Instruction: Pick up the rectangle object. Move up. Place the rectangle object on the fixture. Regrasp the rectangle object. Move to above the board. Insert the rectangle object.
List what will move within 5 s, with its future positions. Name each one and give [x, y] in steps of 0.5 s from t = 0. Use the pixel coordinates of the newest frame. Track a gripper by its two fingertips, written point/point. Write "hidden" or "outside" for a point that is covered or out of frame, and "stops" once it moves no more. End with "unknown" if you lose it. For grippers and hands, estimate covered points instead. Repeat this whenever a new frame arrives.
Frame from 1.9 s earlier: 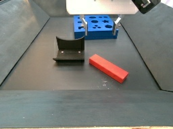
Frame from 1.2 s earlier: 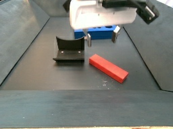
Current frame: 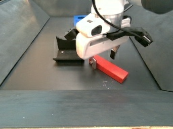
red rectangular block: [109, 68] [110, 68] [109, 67] [110, 68] [110, 61] [112, 54] [113, 47] [115, 37] [112, 28] [104, 19] [92, 15]
gripper: [95, 67]/[111, 59] [100, 66]/[107, 62] [99, 65]/[106, 61] [99, 66]/[106, 62] [100, 59]/[107, 55] [100, 52]/[108, 48] [100, 44]/[108, 41] [102, 35]/[110, 32] [101, 23]/[110, 20] [91, 15]/[103, 15] [85, 12]/[97, 12]

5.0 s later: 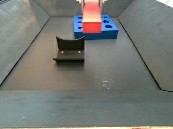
red rectangular block: [92, 15] [85, 14] [79, 14] [75, 14] [73, 14] [73, 23] [72, 32] [71, 38] [71, 41] stops
gripper: [85, 12]/[97, 12] [79, 10]/[91, 10] [74, 9]/[84, 10] [70, 8]/[80, 8] [67, 7]/[77, 6] [67, 11]/[77, 11] [67, 25]/[76, 25] [62, 29]/[81, 29] [59, 16]/[80, 16] outside outside

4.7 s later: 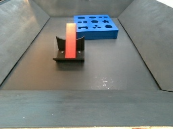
red rectangular block: [71, 41] [71, 41] [71, 41] [71, 41] [71, 41] [71, 41] [71, 41] [71, 41] [72, 39] [74, 37] [76, 34]
gripper: outside outside outside outside outside outside outside [59, 17]/[80, 15] [61, 30]/[80, 29] [67, 36]/[75, 36] [72, 29]/[81, 28]

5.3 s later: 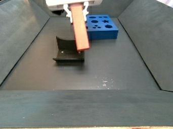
red rectangular block: [80, 27] [89, 14] [98, 1] hidden hidden hidden hidden hidden hidden [84, 0] [81, 0]
gripper: [75, 22]/[85, 21] [81, 6]/[93, 5] outside outside outside outside outside outside outside outside outside

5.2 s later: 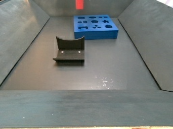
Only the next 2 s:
red rectangular block: [79, 0] [80, 1] [80, 3] [81, 6] [81, 8]
gripper: outside outside outside outside [77, 2]/[83, 2]

